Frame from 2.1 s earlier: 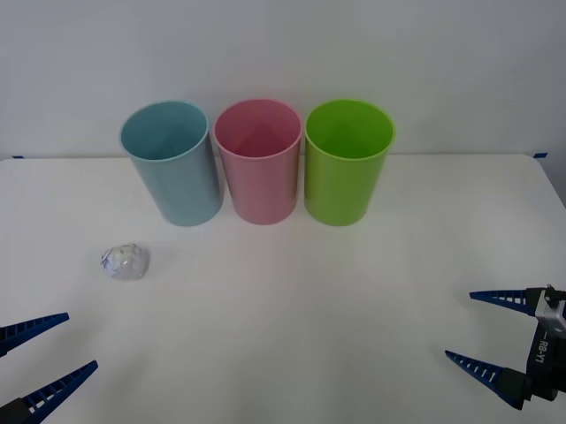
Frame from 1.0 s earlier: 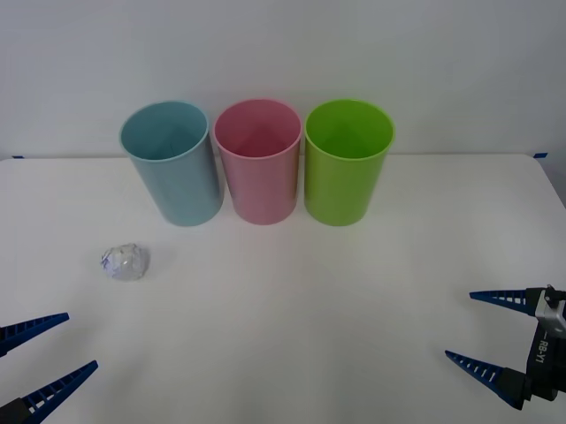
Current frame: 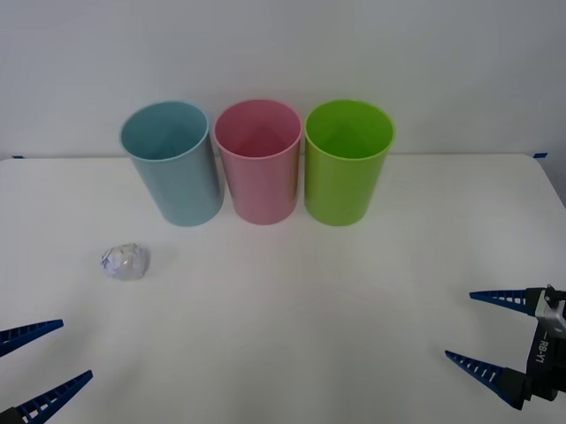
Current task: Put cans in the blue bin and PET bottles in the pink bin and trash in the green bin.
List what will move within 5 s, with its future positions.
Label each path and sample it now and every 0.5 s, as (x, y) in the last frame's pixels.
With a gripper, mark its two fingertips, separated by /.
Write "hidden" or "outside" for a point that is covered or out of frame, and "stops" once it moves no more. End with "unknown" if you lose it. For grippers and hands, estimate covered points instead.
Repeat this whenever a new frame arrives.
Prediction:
robot's left gripper: (88, 374)/(61, 326) (92, 355)/(60, 318) (92, 310)/(50, 295) (97, 294)/(48, 285) (108, 281)/(61, 277) (118, 270)/(72, 268) (117, 264)/(70, 263) (129, 261)/(82, 260) (135, 269)/(88, 267) (138, 272)/(90, 271) (147, 268)/(100, 268)

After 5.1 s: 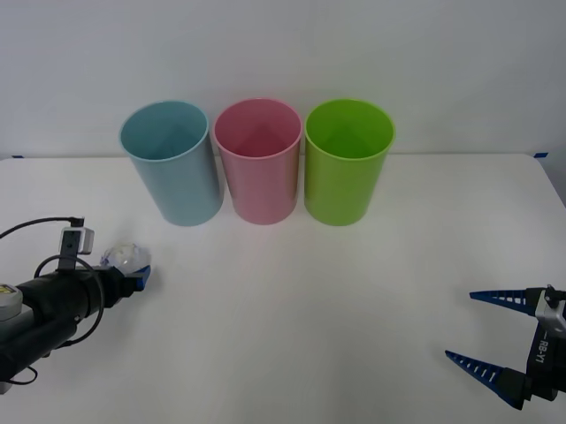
crumpled white paper ball: (125, 262) (125, 262) (125, 262) (125, 262) (126, 262) (128, 260) (130, 262) (135, 267) (139, 258) (138, 225) (137, 178)
robot's left gripper: (148, 268)/(101, 268) (151, 267)/(103, 267) (155, 266)/(108, 266) (157, 261)/(111, 262) (155, 260)/(114, 260) (141, 261)/(130, 260) (142, 262)/(132, 261) (146, 271)/(136, 269) (160, 262)/(152, 257) (155, 231)/(148, 225) (154, 179)/(148, 172)

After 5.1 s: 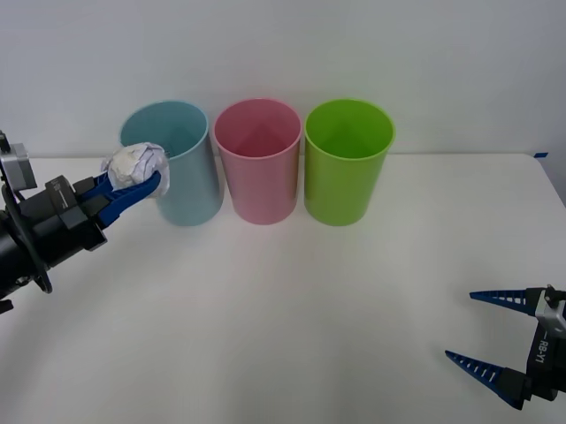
crumpled white paper ball: (137, 171) (156, 109) (207, 65) (259, 40) (296, 53) (321, 67) (337, 83) (338, 96) (336, 101) stops
robot's left gripper: (155, 172)/(149, 166) (178, 104)/(170, 99) (230, 63)/(220, 60) (280, 40)/(269, 38) (317, 53)/(305, 52) (339, 69)/(326, 68) (351, 87)/(337, 87) (349, 100)/(336, 99) (346, 106)/(333, 105) stops

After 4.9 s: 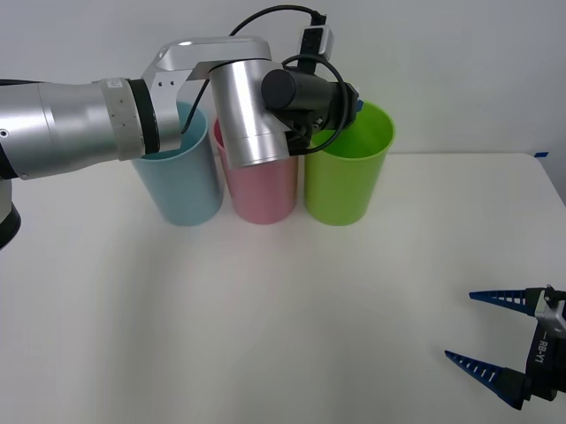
robot's left gripper: (349, 106)/(336, 105) (354, 105)/(331, 105) (373, 102)/(318, 104) (375, 96)/(319, 97) (394, 52)/(336, 55) outside/(345, 2) outside outside (194, 55)/(141, 43) (145, 140)/(96, 122) (136, 223)/(91, 196)

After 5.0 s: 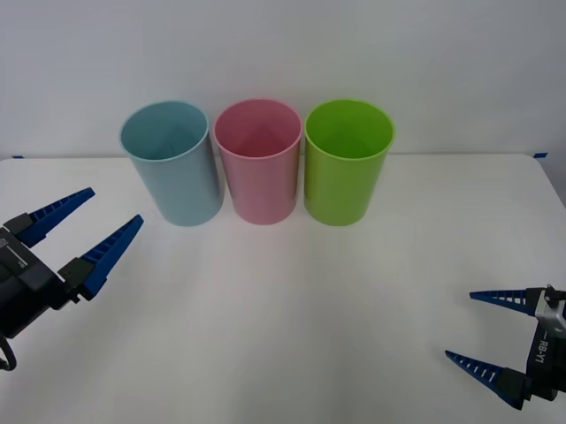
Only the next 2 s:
robot's left gripper: (136, 223)/(91, 196) (157, 279)/(112, 247) (165, 318)/(121, 285) (163, 344)/(121, 309) (166, 346)/(123, 311)

